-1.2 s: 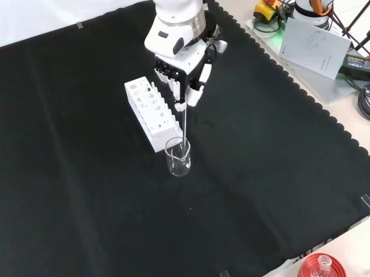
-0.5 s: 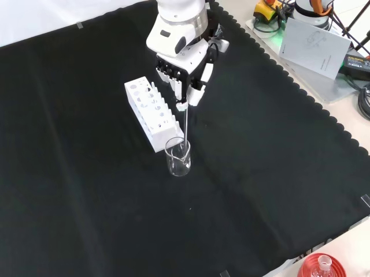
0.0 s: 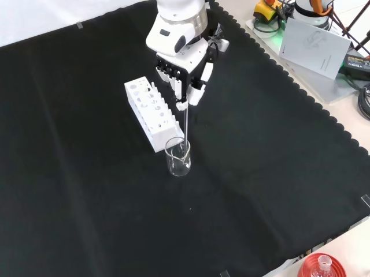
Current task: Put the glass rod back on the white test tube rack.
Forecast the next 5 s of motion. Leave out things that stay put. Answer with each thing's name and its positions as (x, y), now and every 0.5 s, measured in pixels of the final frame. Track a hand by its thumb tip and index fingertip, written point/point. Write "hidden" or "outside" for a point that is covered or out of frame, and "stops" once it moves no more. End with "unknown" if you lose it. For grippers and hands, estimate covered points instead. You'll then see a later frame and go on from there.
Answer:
glass rod: (186, 131) (185, 125) (184, 120) (178, 107) (162, 78) (148, 55) (140, 48) (139, 50) (141, 57) (143, 62) (142, 63)
white five-fingered robot hand: (191, 102)/(183, 107) (191, 95)/(182, 100) (191, 89)/(182, 93) (187, 73)/(177, 76) (172, 44)/(161, 45) (158, 20)/(146, 20) (149, 14)/(137, 14) (146, 17)/(134, 18) (147, 25)/(136, 26) (149, 32)/(138, 33) (147, 33)/(136, 35)

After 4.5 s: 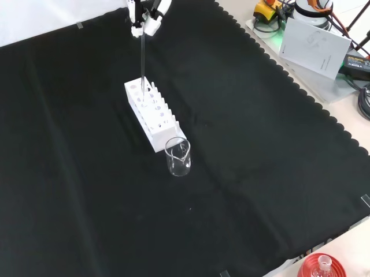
glass rod: (143, 62) (142, 63) (141, 65) (140, 68) (138, 68) (138, 77) (139, 84) (139, 88) (139, 93) (140, 95) (141, 98)
white five-fingered robot hand: (149, 32)/(138, 33) (147, 33)/(136, 35) (146, 36)/(135, 37) (144, 38)/(134, 39) (139, 37)/(128, 38) (139, 48)/(128, 50) (139, 57)/(129, 59) (139, 62)/(129, 65) (139, 67)/(129, 70) (140, 70)/(130, 74) (142, 74)/(133, 77)

